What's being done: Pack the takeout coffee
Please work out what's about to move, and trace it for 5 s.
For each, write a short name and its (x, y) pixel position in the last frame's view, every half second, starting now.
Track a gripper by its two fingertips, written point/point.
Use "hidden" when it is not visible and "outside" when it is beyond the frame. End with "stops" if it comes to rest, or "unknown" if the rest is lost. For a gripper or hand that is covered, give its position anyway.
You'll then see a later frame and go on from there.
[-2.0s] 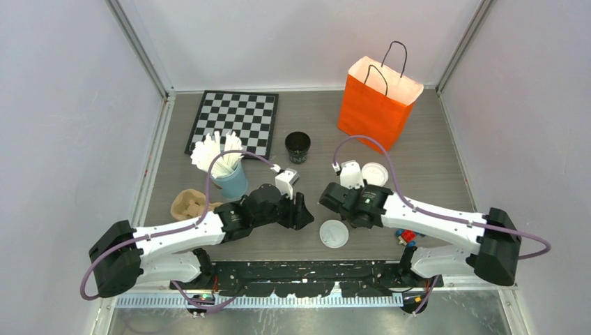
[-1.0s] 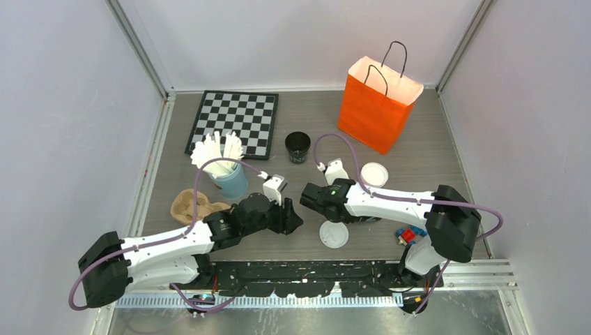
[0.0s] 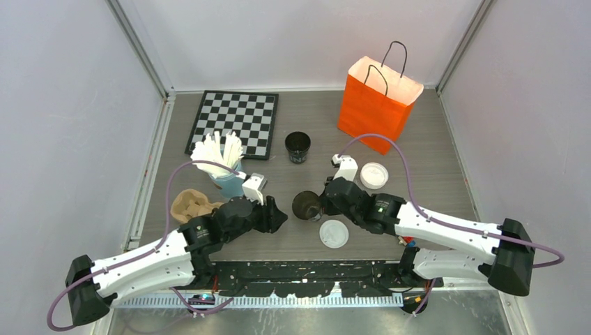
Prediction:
white plastic cup lid: (333, 234) (333, 234) (333, 234) (333, 234) (333, 230) (333, 227) (333, 227) (333, 227) (335, 227) (337, 216) (336, 207)
robot's left gripper: (276, 211)/(286, 215) (275, 211)/(287, 215) (268, 205)/(291, 217) (261, 206)/(283, 220) (262, 210)/(282, 221) (266, 208)/(285, 218) (278, 206)/(295, 216) (274, 208)/(291, 218) (273, 208)/(291, 219) (273, 206)/(290, 220) (285, 188)/(297, 216)
robot's right gripper: (320, 199)/(320, 199) (314, 203)/(319, 203) (336, 210)/(344, 211) (347, 225)/(354, 226) (348, 227)/(350, 228) (349, 220)/(349, 220) (347, 216)/(354, 217) (345, 223)/(353, 223) (347, 225)/(351, 225) (350, 222)/(350, 222) (354, 205)/(354, 205)

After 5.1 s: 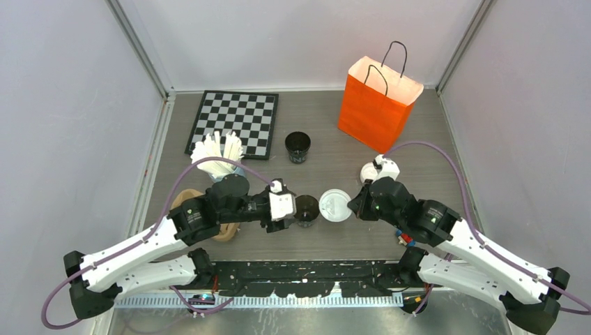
white plastic cup lid: (335, 205) (320, 204) (318, 203) (317, 204) (315, 201) (302, 183) (285, 179) (290, 182) (295, 184) (297, 186) (305, 188)
robot's left gripper: (295, 196)/(299, 219) (312, 220)/(308, 236) (319, 214)/(315, 232) (319, 216)/(316, 226) (316, 221)/(316, 222) (306, 195)/(306, 196) (289, 180)/(289, 180) (291, 178)/(292, 178) (297, 181)/(297, 181) (299, 181)/(299, 181) (283, 177)/(297, 182)
robot's right gripper: (350, 205)/(350, 205) (334, 202)/(334, 202) (331, 201)/(331, 201) (329, 202)/(329, 202) (326, 203)/(332, 203) (330, 189)/(347, 183) (304, 201)/(317, 174) (294, 200)/(306, 169) (291, 202)/(303, 170) (293, 201)/(304, 172) (300, 203)/(311, 178)

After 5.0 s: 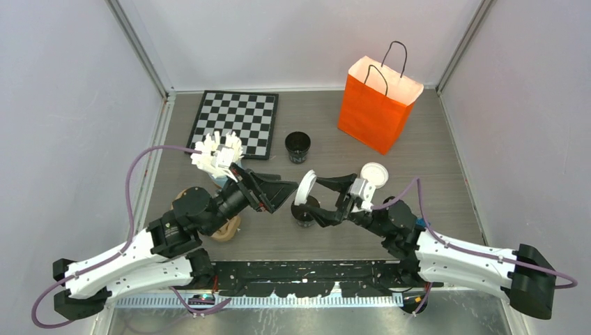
white plastic cup lid: (306, 188) (332, 174) (317, 190) (304, 208) stops
robot's left gripper: (280, 176)/(296, 182) (258, 185)/(284, 196) (245, 195)/(265, 201) (229, 201)/(249, 210) (226, 201)/(245, 210) stops
robot's right gripper: (301, 202)/(313, 178) (323, 185)/(343, 178) (313, 204)/(336, 198) (297, 212)/(319, 205) stops

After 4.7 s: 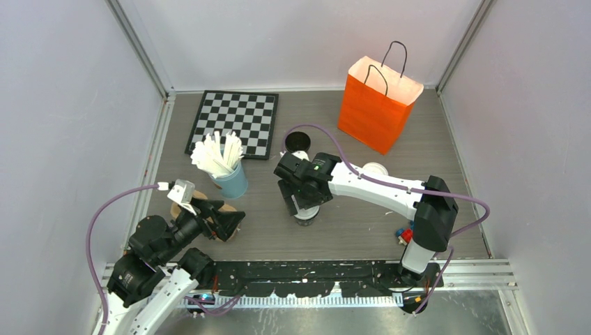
robot's left gripper: (224, 201)/(244, 211) (224, 201)/(244, 210) (224, 201)/(244, 210) (238, 200)/(255, 206) (253, 206)/(267, 206) (261, 204)/(275, 202) (267, 203)/(279, 200) (275, 204)/(289, 202) (277, 201)/(292, 201) (281, 203)/(295, 204) (283, 203)/(294, 204)
robot's right gripper: (296, 212)/(318, 203) (295, 213)/(320, 203) (296, 214)/(317, 205) (298, 217)/(318, 209) (297, 218)/(317, 210) (296, 219)/(316, 211) (299, 209)/(319, 202) (306, 199)/(326, 195) (302, 200)/(322, 196) (300, 206)/(318, 201) (296, 207)/(314, 203)

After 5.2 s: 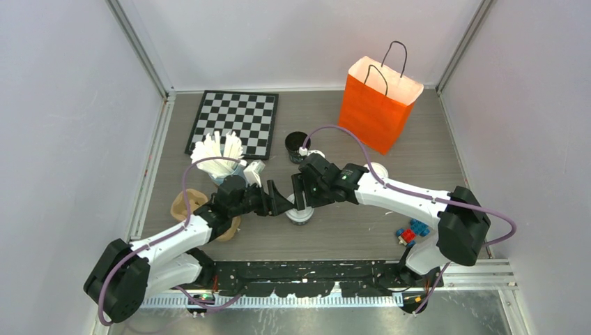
robot's right gripper: (296, 207)/(314, 203) (299, 206)/(317, 202) (309, 201)/(314, 200) (308, 199)/(312, 198) (307, 200)/(311, 200) (306, 199)/(309, 199) (314, 205)/(318, 204) (315, 202)/(324, 201) (306, 199)/(316, 196) stops

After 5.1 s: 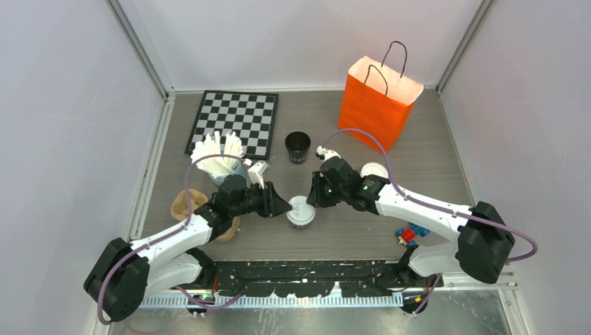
dark coffee cup: (300, 214) (300, 214) (300, 214) (300, 214) (301, 214) (301, 214) (301, 214) (307, 212) (329, 205) (370, 192) (397, 184)
white plastic cup lid: (300, 210) (300, 212) (300, 213) (300, 214) (301, 214) (301, 214) (301, 214) (307, 212) (330, 204) (371, 189) (399, 180)
robot's left gripper: (287, 206)/(291, 207) (284, 204)/(291, 206) (263, 185)/(281, 194) (228, 196)/(250, 209) stops
robot's right gripper: (308, 202)/(311, 202) (307, 200)/(316, 198) (294, 205)/(316, 194) (286, 209)/(308, 195) (288, 214)/(310, 199) (288, 215)/(309, 200) (289, 215)/(309, 201) (290, 214)/(311, 201) (310, 204)/(332, 196) (359, 181)/(383, 184) (393, 171)/(417, 179)

